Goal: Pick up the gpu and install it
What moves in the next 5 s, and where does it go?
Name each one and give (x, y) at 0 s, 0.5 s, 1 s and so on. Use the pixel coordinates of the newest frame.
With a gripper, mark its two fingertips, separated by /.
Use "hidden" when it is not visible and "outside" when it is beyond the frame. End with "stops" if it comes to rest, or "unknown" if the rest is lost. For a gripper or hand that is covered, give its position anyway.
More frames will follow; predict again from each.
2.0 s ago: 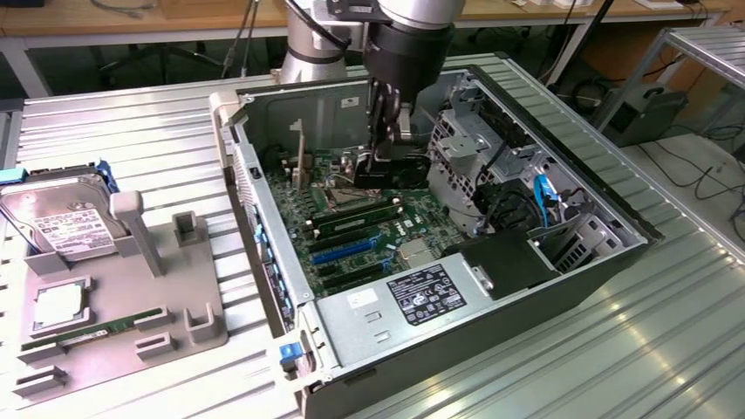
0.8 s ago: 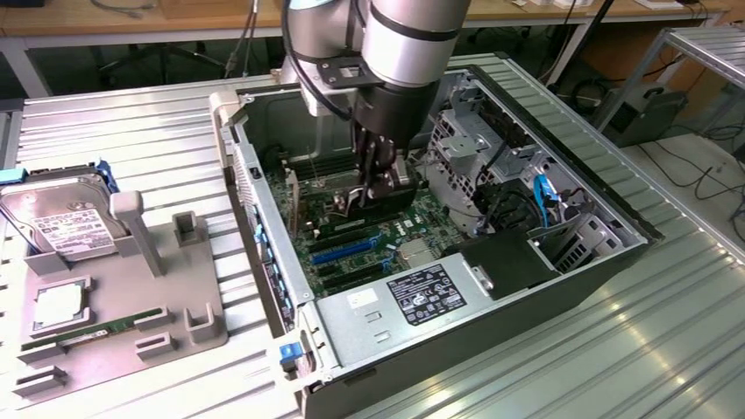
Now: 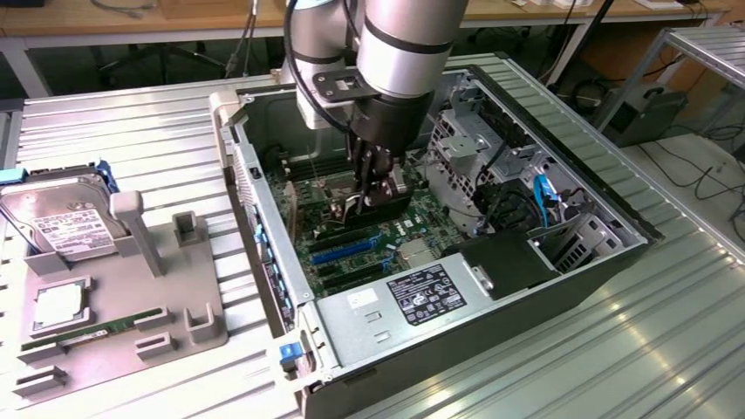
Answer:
black graphics card: (355, 213) (354, 216) (353, 219) (352, 223) (351, 226) (350, 229) (349, 231) (348, 233) (347, 235) stops
gripper: (360, 199)/(365, 210) (358, 202)/(363, 212) (358, 206)/(363, 216) (358, 209)/(363, 219) (357, 213)/(362, 224) (355, 217)/(360, 227) (352, 220)/(357, 230) (352, 222)/(357, 232) (351, 225)/(356, 235) stops

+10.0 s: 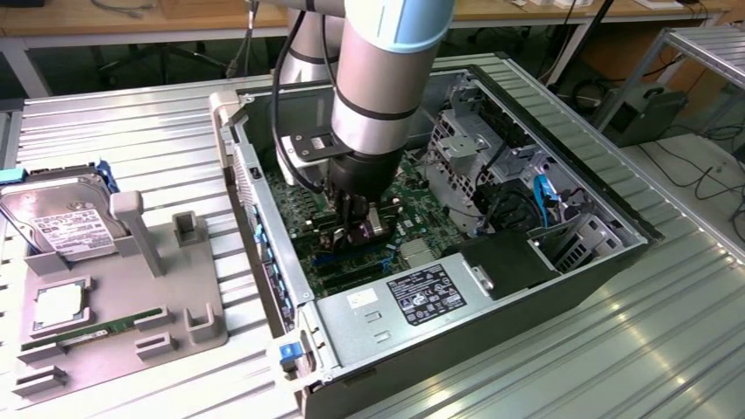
gripper: (343, 230)/(350, 245) (344, 225)/(351, 240) (345, 216)/(352, 232) (345, 215)/(353, 231) (347, 219)/(351, 227) stops

